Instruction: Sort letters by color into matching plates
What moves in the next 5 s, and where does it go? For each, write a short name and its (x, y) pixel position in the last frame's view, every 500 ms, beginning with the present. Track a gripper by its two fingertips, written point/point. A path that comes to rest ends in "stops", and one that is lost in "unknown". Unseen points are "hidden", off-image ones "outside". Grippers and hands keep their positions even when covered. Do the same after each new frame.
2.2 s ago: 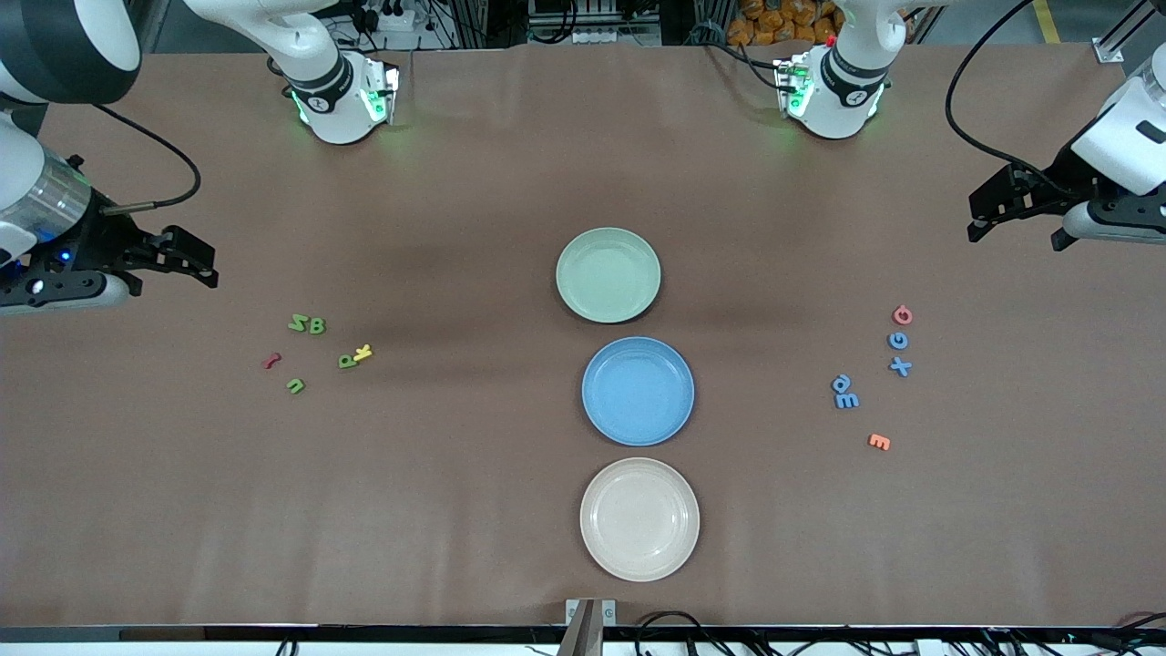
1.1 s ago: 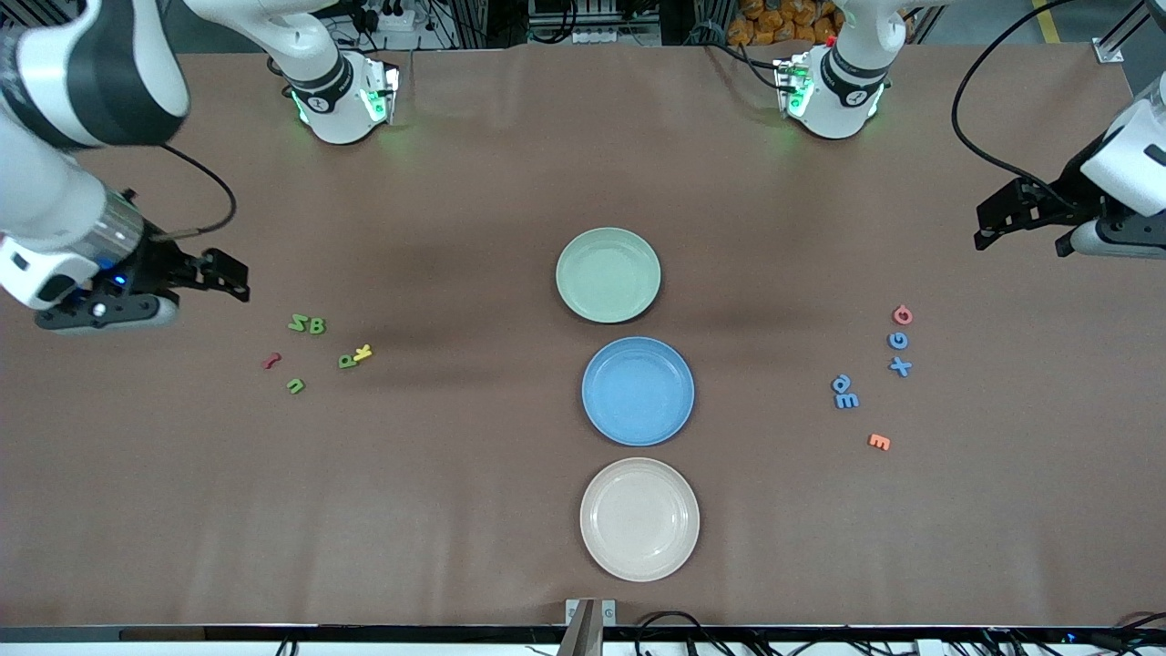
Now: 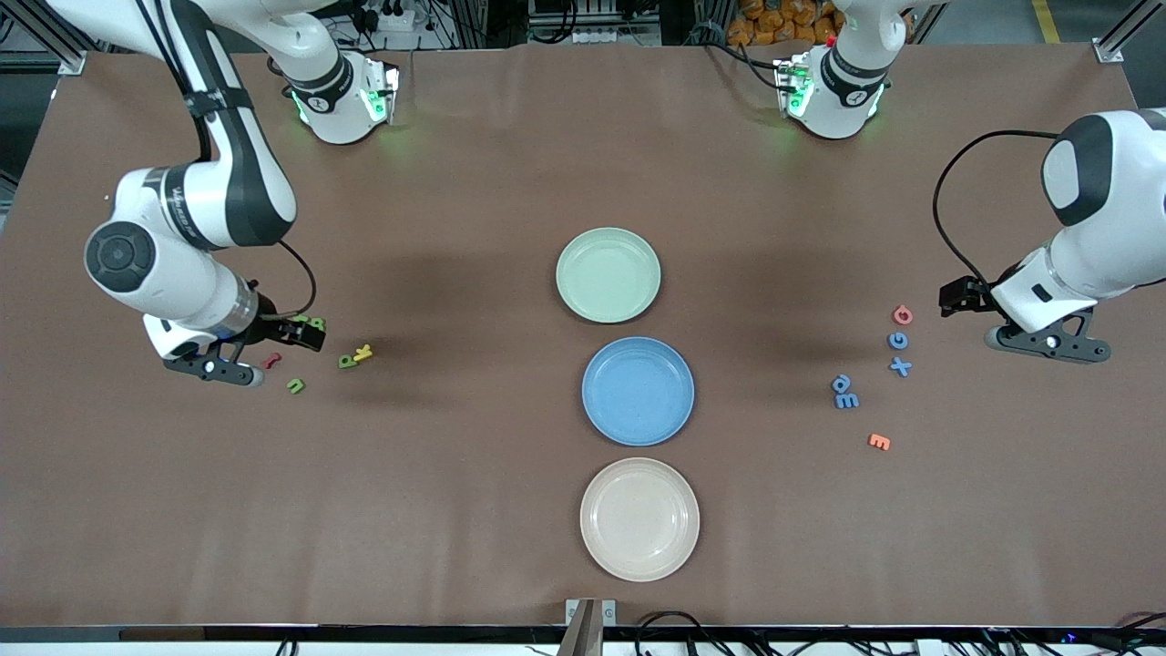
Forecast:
robot's left gripper: (946, 313)/(1007, 323) (938, 306)/(992, 329) (911, 331)/(959, 357) (899, 337)/(944, 363) (889, 348)/(932, 374) (882, 358)/(925, 384) (883, 360)/(925, 385) (883, 358)/(926, 383) (889, 360)/(928, 381) (904, 368)/(914, 373) (905, 369)/(910, 371)
robot's right gripper: (266, 334)/(317, 345) (284, 344)/(321, 372) (294, 348)/(316, 385) (302, 355)/(313, 396) (312, 356)/(321, 397) (330, 352)/(340, 389) (338, 348)/(347, 381) (340, 346)/(349, 376) stops

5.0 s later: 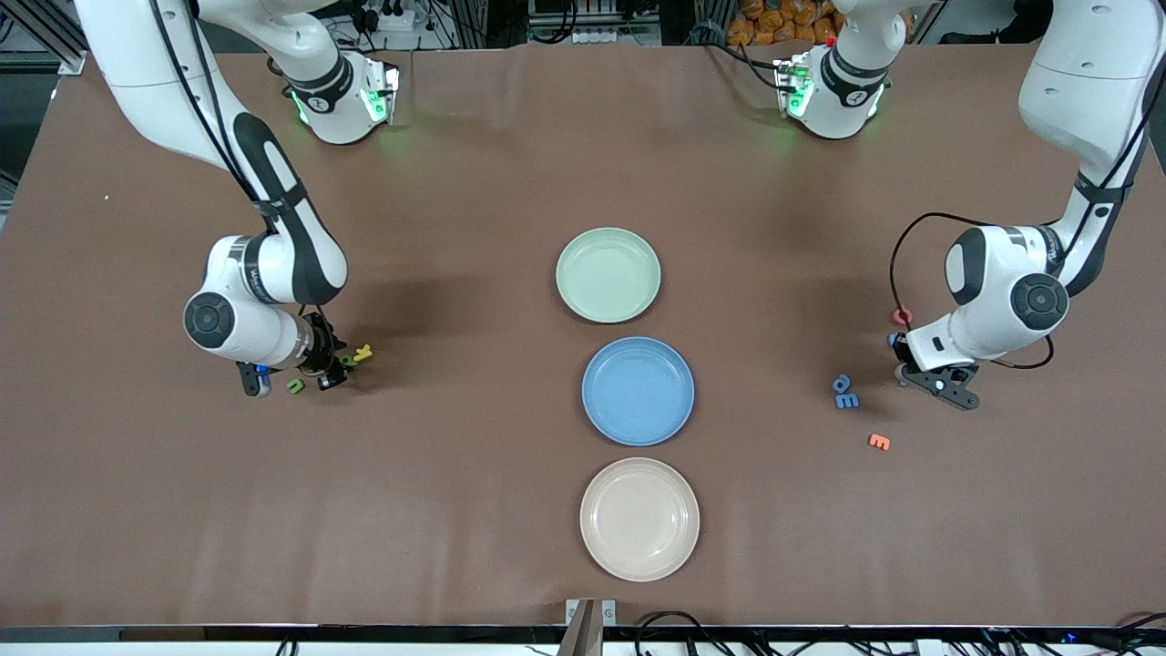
blue letter X: hidden (893, 397) hidden hidden (734, 412) hidden hidden (650, 414) stops
robot's left gripper: (905, 369)/(910, 371) (903, 379)/(908, 381) (879, 395)/(885, 397) (820, 401)/(826, 402) (727, 402)/(733, 403) (661, 399)/(666, 399) (642, 399)/(667, 402) (668, 409)/(718, 413) (762, 418)/(812, 413) (828, 411)/(877, 397) (829, 407)/(874, 390)
robot's right gripper: (341, 346)/(347, 369) (342, 348)/(347, 370) (345, 353)/(349, 366) (345, 354)/(349, 367) (326, 354)/(330, 367) (337, 350)/(341, 362) (405, 334)/(412, 345) (487, 314)/(498, 321) (556, 295)/(567, 301) (584, 270)/(596, 274) (578, 263)/(607, 271)

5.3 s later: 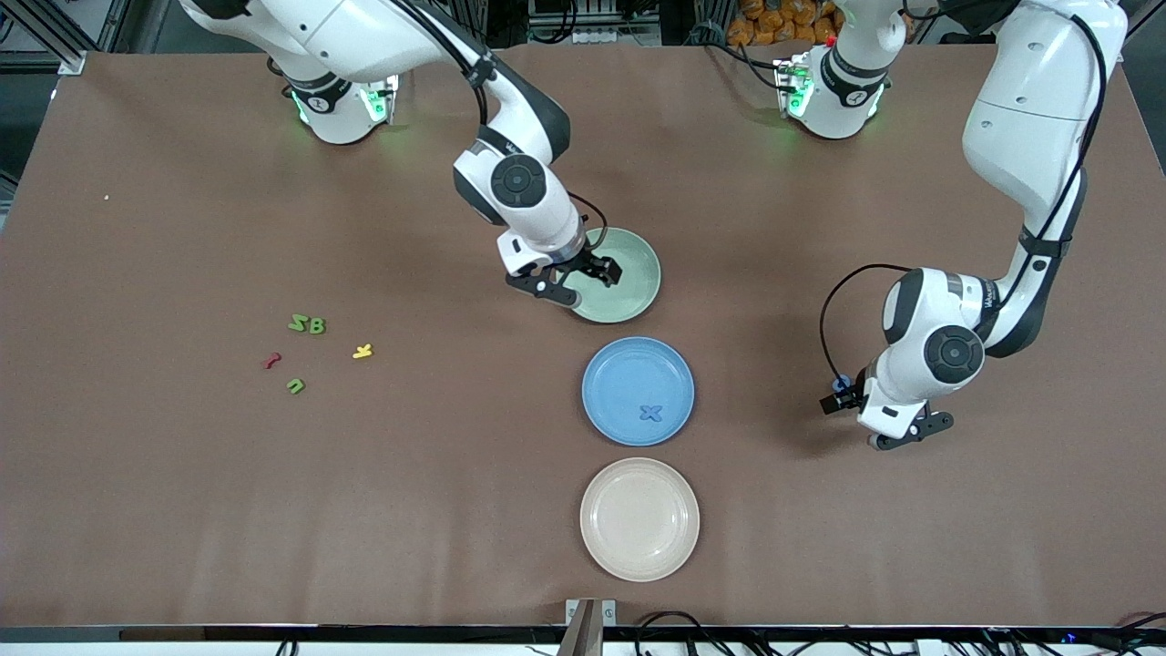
robot's left gripper: (831, 407)/(875, 390) (828, 398)/(874, 387) (834, 396)/(881, 387) (832, 397)/(878, 389) (826, 399)/(872, 391) (826, 404)/(873, 400) (825, 404)/(871, 400) (824, 405)/(870, 399) (828, 406)/(864, 400) (835, 407)/(855, 401) (823, 407)/(842, 402)
robot's right gripper: (565, 267)/(608, 281) (518, 271)/(563, 291) (421, 292)/(472, 305) (351, 311)/(402, 316) (264, 322)/(309, 338) (259, 341)/(295, 365) (258, 360)/(282, 391) (279, 378)/(298, 406) (280, 378)/(300, 403) stops

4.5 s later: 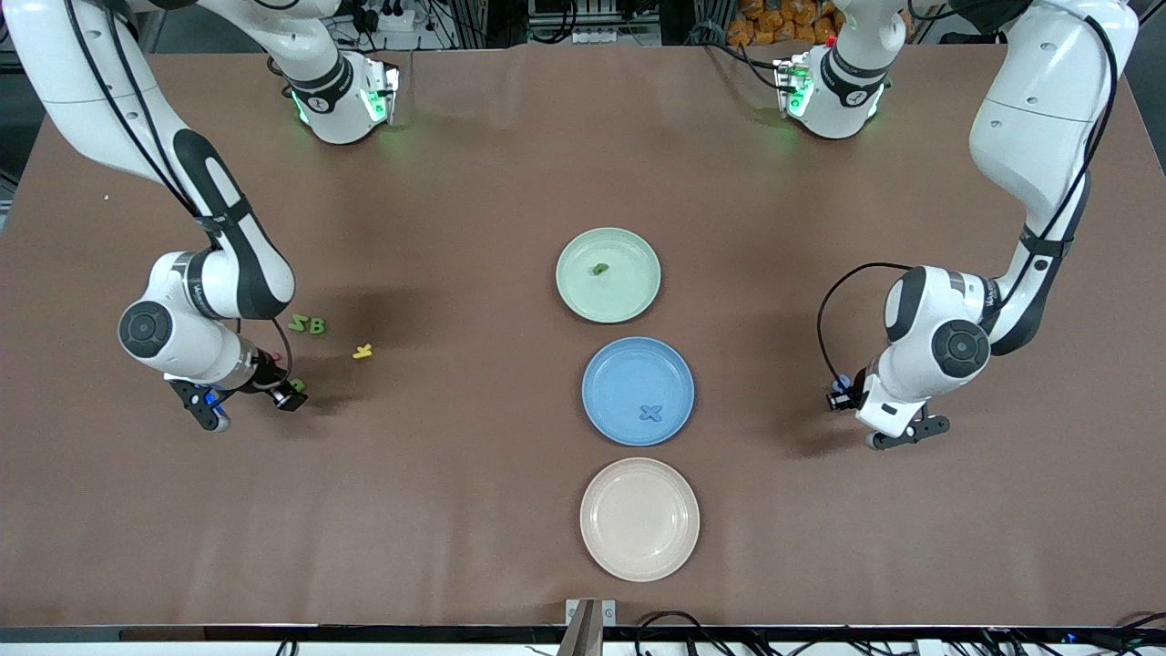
robot's left gripper: (835, 407)/(855, 401) (823, 407)/(842, 402) (801, 409)/(820, 404) (756, 403)/(775, 398) (699, 391)/(719, 386) (652, 378)/(672, 374) (645, 383)/(687, 375) (700, 398)/(747, 390) (761, 399)/(810, 396) (792, 385)/(842, 398) (803, 381)/(854, 396)
robot's right gripper: (282, 376)/(301, 399) (288, 377)/(303, 396) (293, 384)/(300, 392) (296, 384)/(304, 392) (341, 373)/(351, 381) (418, 358)/(429, 364) (495, 340)/(506, 346) (548, 316)/(559, 322) (578, 287)/(589, 292) (596, 266)/(607, 271) (597, 263)/(608, 268)

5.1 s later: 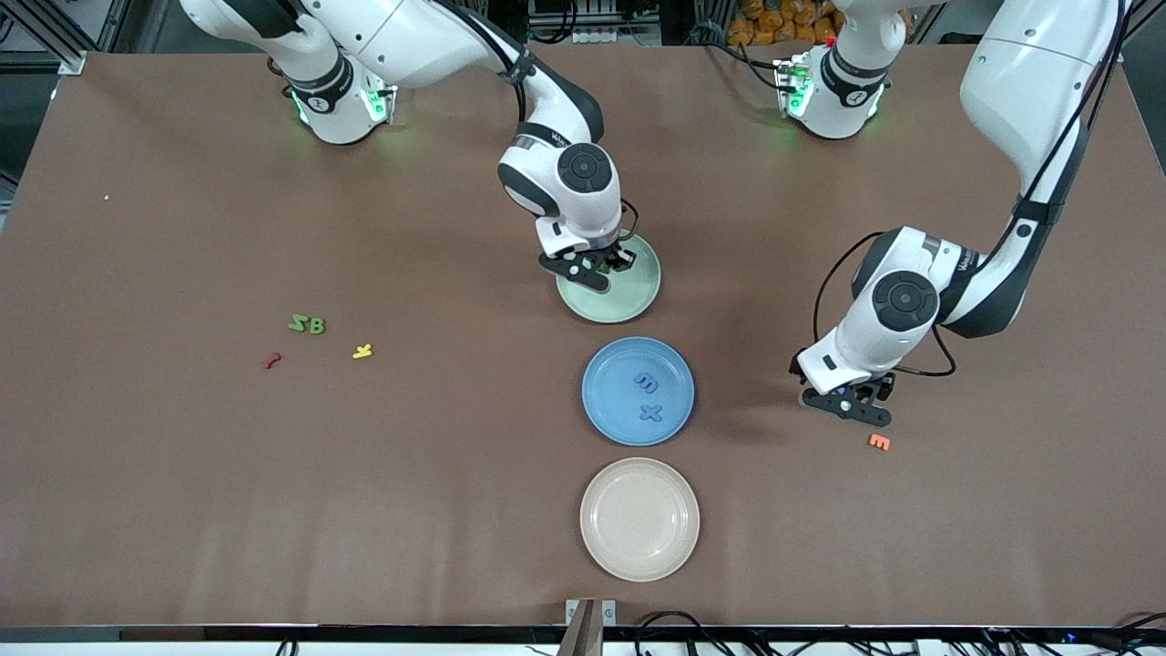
robot's left gripper: (804, 380)/(856, 395) (814, 378)/(866, 397) (845, 370)/(893, 401) (827, 358)/(867, 392) (834, 362)/(872, 397) (828, 371)/(865, 405) (827, 369)/(865, 402) (829, 368)/(867, 400) (827, 369)/(865, 400) (826, 385)/(842, 394) (826, 386)/(841, 394)
robot's right gripper: (596, 264)/(607, 268) (587, 259)/(614, 271) (579, 257)/(613, 272) (534, 280)/(571, 296) (461, 280)/(501, 290) (380, 275)/(422, 281) (308, 291)/(351, 291) (285, 300)/(326, 296) (292, 305)/(327, 301) (300, 315)/(332, 312) (301, 321)/(332, 319)

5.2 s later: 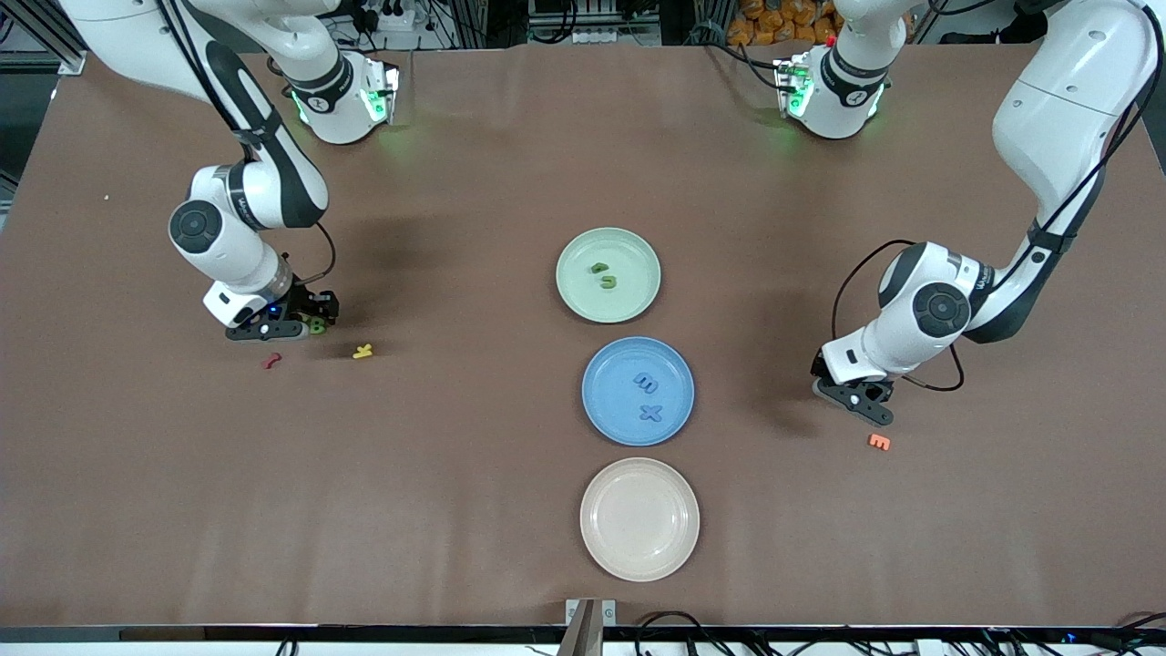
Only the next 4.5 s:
robot's left gripper: (824, 386)/(839, 395) (824, 392)/(837, 399) (799, 403)/(813, 409) (762, 406)/(776, 411) (710, 401)/(725, 404) (669, 391)/(683, 394) (653, 397)/(685, 404) (705, 419)/(760, 422) (785, 426)/(843, 425) (823, 385)/(883, 387)
robot's right gripper: (301, 322)/(331, 320) (307, 326)/(334, 325) (307, 328)/(334, 327) (308, 328)/(334, 327) (310, 329)/(334, 328) (316, 329)/(329, 329) (315, 329)/(329, 329) (321, 322)/(334, 322) (370, 315)/(383, 317) (432, 307)/(445, 311)

